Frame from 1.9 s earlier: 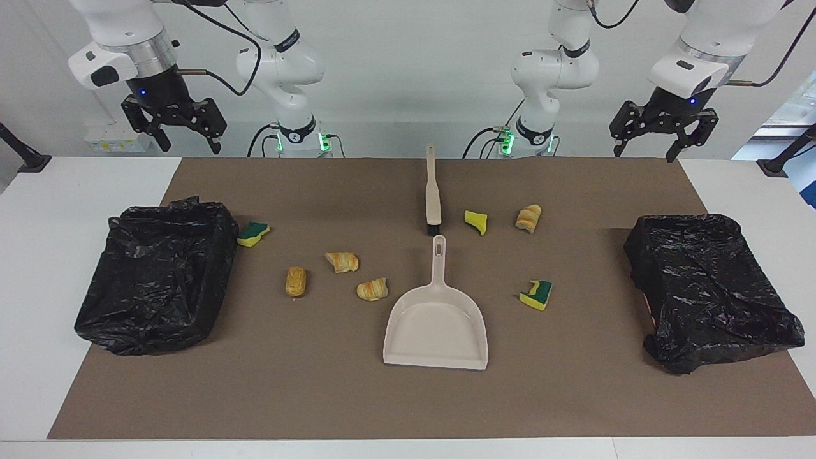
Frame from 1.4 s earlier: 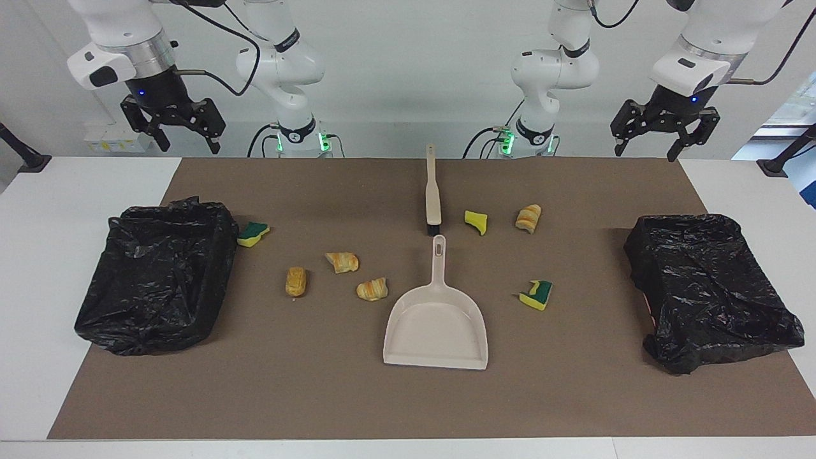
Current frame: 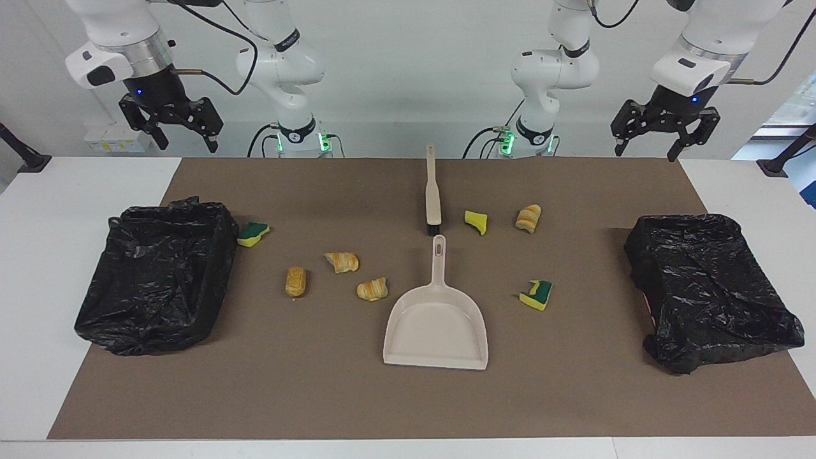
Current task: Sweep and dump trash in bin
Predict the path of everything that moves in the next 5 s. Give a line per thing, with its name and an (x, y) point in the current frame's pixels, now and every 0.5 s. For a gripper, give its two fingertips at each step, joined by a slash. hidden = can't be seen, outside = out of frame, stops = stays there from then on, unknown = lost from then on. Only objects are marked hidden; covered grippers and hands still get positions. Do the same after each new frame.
beige hand brush: (432, 195) (432, 195) (432, 195) (432, 195) (432, 195) (432, 195) (432, 195) (436, 194) (457, 189) (492, 196) (544, 237)
robot's left gripper: (622, 153)/(671, 157) (613, 153)/(662, 158) (545, 155)/(590, 161) (479, 159)/(517, 163) (443, 163)/(477, 165) (424, 165)/(455, 166) (423, 167)/(450, 167) (431, 170)/(440, 171) (446, 165)/(454, 166) (494, 161)/(504, 162) (551, 192)/(561, 195)
robot's right gripper: (166, 147)/(212, 150) (167, 146)/(213, 149) (170, 148)/(215, 151) (182, 155)/(227, 157) (222, 184)/(267, 182) (286, 221)/(328, 215) (347, 238)/(386, 237) (399, 259)/(434, 262) (426, 267)/(453, 268) (431, 270)/(444, 271) (419, 263)/(431, 260)

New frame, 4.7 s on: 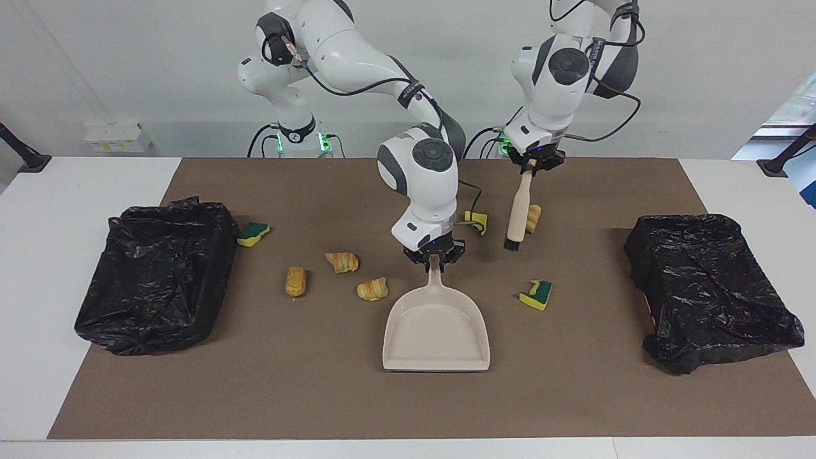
beige dustpan: (436, 321) (435, 300) (416, 271) (404, 244) (403, 237) (406, 236) (408, 235) (411, 232) (417, 230) (425, 228) (427, 230)
beige hand brush: (519, 209) (568, 263) (571, 283) (560, 281) (543, 262) (523, 238) (537, 221) (565, 205) (566, 206) (517, 215) (475, 209)
yellow sponge scrap: (476, 222) (476, 222) (476, 222) (476, 222) (476, 222) (476, 222) (476, 222) (476, 222) (476, 222) (467, 220) (436, 219)
ridged bread piece: (528, 218) (528, 218) (528, 218) (528, 218) (528, 218) (528, 218) (528, 218) (528, 218) (528, 218) (499, 222) (456, 215)
green and yellow sponge: (535, 295) (535, 295) (534, 291) (531, 285) (516, 267) (497, 246) (495, 246) (496, 247) (496, 247) (492, 250) (467, 252)
robot's left gripper: (521, 172)/(530, 173) (573, 220)/(584, 223) (593, 266)/(603, 270) (584, 253)/(593, 258) (547, 221)/(555, 227) (541, 191)/(550, 195) (547, 175)/(557, 175) (551, 168)/(559, 166) (531, 180)/(539, 177) (485, 183)/(493, 183) (450, 173)/(458, 174)
robot's right gripper: (428, 271)/(440, 271) (397, 257)/(408, 251) (357, 231)/(363, 221) (351, 227)/(354, 216) (361, 228)/(362, 219) (361, 234)/(361, 224) (363, 233)/(362, 223) (367, 232)/(366, 223) (378, 230)/(378, 221) stops

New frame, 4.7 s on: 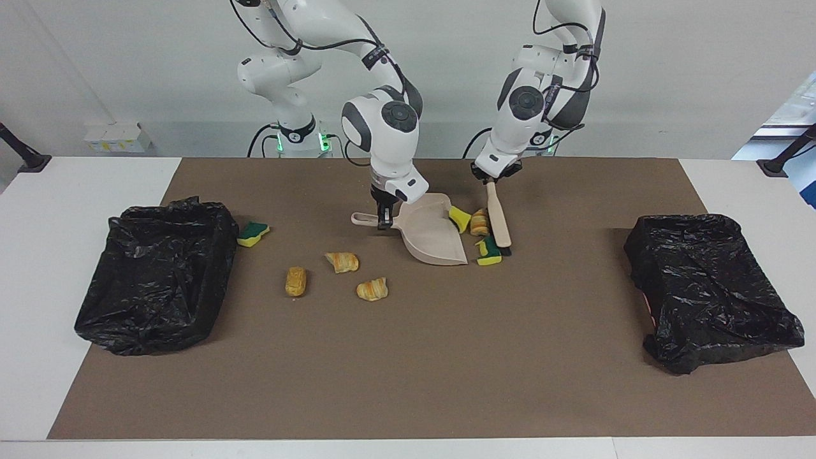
beige dustpan: (426, 228) (426, 232) (402, 240) (349, 246) (277, 251) (198, 251) (146, 243) (94, 235) (61, 231) (61, 227) (72, 214)
beige hand brush: (497, 215) (459, 204) (468, 199) (457, 180) (447, 170) (440, 171) stops
yellow sponge scrap: (459, 218) (417, 222) (396, 231) (346, 234) (276, 237) (203, 236) (162, 232) (121, 227) (111, 226) (116, 225) (135, 235)
ridged bread piece: (479, 222) (437, 212) (416, 222) (374, 227) (310, 233) (239, 238) (199, 238) (160, 239) (171, 241) stops
green and yellow sponge: (488, 252) (449, 253) (424, 262) (368, 271) (288, 279) (202, 280) (151, 272) (99, 264) (68, 258) (74, 255) (122, 263)
robot's left gripper: (462, 174)/(470, 175) (451, 169)/(460, 170) (463, 162)/(472, 162) (452, 148)/(461, 148) (437, 140)/(445, 140) (431, 146)/(439, 145) (428, 149)/(441, 149) (429, 173)/(459, 173) (469, 209)/(505, 211) (541, 192)/(584, 196) (597, 161)/(644, 165)
robot's right gripper: (383, 231)/(382, 222) (382, 234)/(381, 225) (356, 241)/(356, 231) (305, 235)/(307, 225) (222, 235)/(229, 224) (107, 222)/(117, 211) (37, 209)/(48, 199) outside/(10, 188) outside (4, 185)/(12, 175) (9, 172)/(16, 162)

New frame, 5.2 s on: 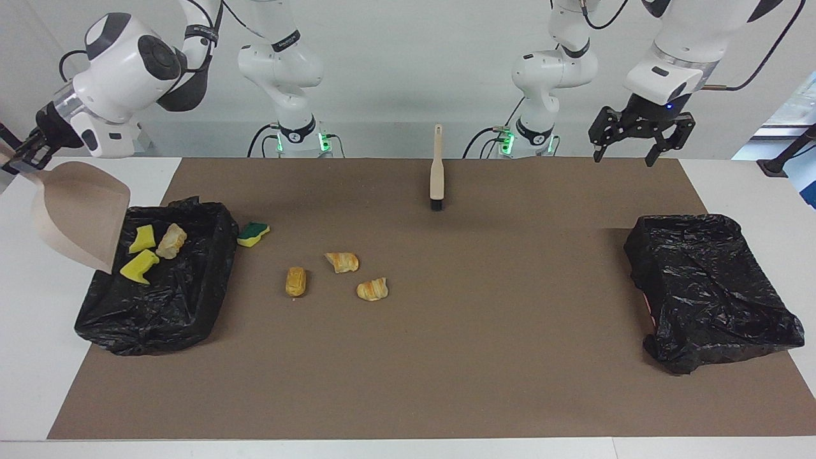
beige dustpan: (77, 209) (120, 220) (206, 237) (257, 246) (316, 255) (386, 268) (411, 274) (422, 281) (434, 288) stops
robot's left gripper: (605, 158)/(654, 161) (608, 158)/(656, 161) (611, 158)/(659, 161) (610, 156)/(658, 159) (618, 155)/(666, 157) (617, 154)/(664, 156) (623, 154)/(670, 155) stops
robot's right gripper: (17, 172)/(25, 162) (86, 195)/(95, 186) (148, 201)/(160, 193) (216, 202)/(228, 196) (294, 206)/(306, 201) (372, 221)/(384, 218) (420, 236)/(431, 235) (423, 243)/(447, 242) (410, 211)/(446, 210) (419, 169)/(452, 169) (419, 146)/(450, 145)

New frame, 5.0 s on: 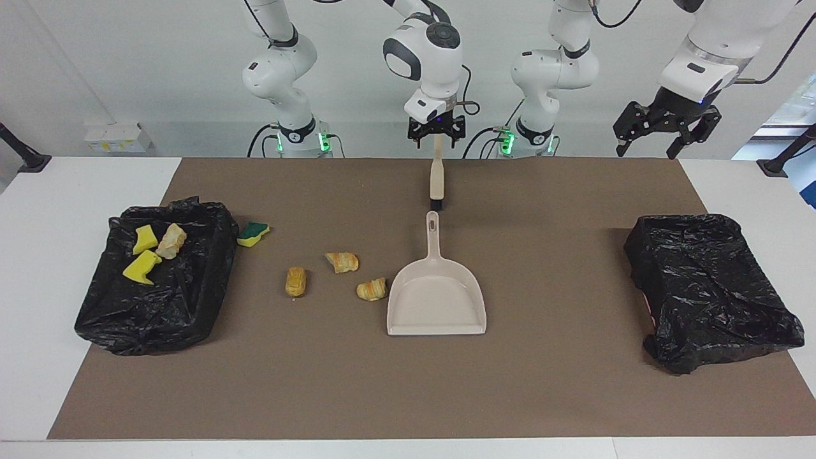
beige hand brush: (436, 172) (436, 172) (435, 172) (434, 172) (432, 171) (356, 193) (318, 194) (288, 189) (259, 184) (264, 189) (288, 202)
robot's left gripper: (624, 153)/(671, 155) (624, 153)/(671, 155) (624, 153)/(671, 155) (624, 153)/(671, 155) (624, 153)/(671, 155) (624, 153)/(671, 155) (623, 151)/(670, 153) (624, 151)/(671, 153) (622, 151)/(669, 153) (607, 154)/(654, 156) (525, 188)/(569, 190)
robot's right gripper: (420, 147)/(451, 146) (424, 146)/(450, 147) (429, 148)/(446, 150) (434, 149)/(442, 149) (420, 133)/(428, 135) (369, 154)/(378, 157) (310, 171)/(318, 176) (289, 163)/(297, 169) (281, 154)/(288, 159) (283, 159)/(291, 164) (307, 172)/(315, 174)

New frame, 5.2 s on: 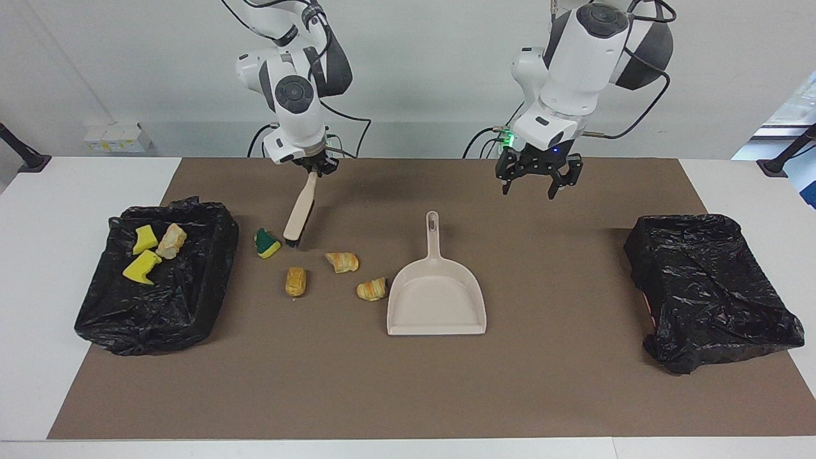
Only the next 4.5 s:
beige dustpan: (436, 289) (436, 289) (436, 289) (436, 289) (436, 289) (436, 289) (436, 289) (439, 293) (445, 295) (457, 279)
beige hand brush: (301, 208) (281, 208) (254, 214) (275, 225) (311, 235) (323, 234) (302, 235) (299, 238) (308, 240) (299, 259)
green and yellow sponge: (267, 244) (267, 244) (267, 244) (286, 252) (325, 264) (340, 266) (319, 269) (319, 271) (327, 272) (319, 296)
striped croissant piece: (342, 261) (342, 261) (342, 261) (342, 261) (353, 263) (373, 265) stops
striped croissant piece: (372, 289) (372, 289) (372, 289) (372, 289) (372, 289) (372, 289) (372, 289) (363, 286) (354, 283) (354, 283)
robot's left gripper: (509, 193)/(551, 196) (456, 210)/(495, 214) (425, 228)/(460, 232) (422, 232)/(456, 236) (408, 237)/(440, 242) (415, 243)/(440, 247) (424, 243)/(440, 245) (444, 247)/(456, 248) (487, 241)/(497, 248) (511, 234)/(519, 244)
robot's right gripper: (311, 172)/(320, 175) (278, 168)/(287, 172) (265, 180)/(273, 183) (290, 199)/(299, 200) (330, 200)/(339, 201) (313, 194)/(323, 195) (282, 199)/(293, 198) (292, 199)/(303, 198) (282, 216)/(292, 215) (274, 241)/(284, 239)

